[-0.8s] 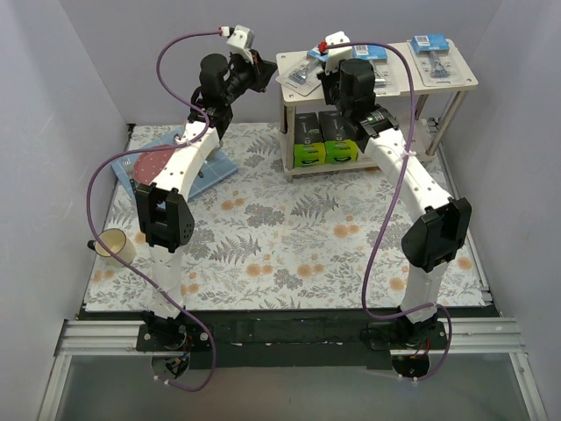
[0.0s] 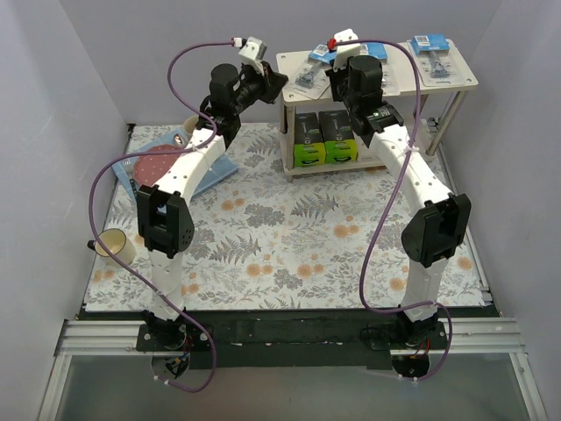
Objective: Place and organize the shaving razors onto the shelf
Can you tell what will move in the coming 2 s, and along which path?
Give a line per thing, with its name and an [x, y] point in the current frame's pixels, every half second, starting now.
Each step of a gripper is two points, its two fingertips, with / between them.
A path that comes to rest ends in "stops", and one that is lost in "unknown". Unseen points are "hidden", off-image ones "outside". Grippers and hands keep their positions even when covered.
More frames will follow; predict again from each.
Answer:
robot's left gripper: [288, 78]/[289, 78] [296, 88]/[298, 89] [296, 89]/[298, 89] [296, 88]/[299, 89] [278, 61]/[309, 80]
robot's right gripper: [336, 76]/[336, 76] [337, 71]/[337, 71] [335, 68]/[335, 68] [336, 67]/[336, 67] [340, 81]/[367, 69]

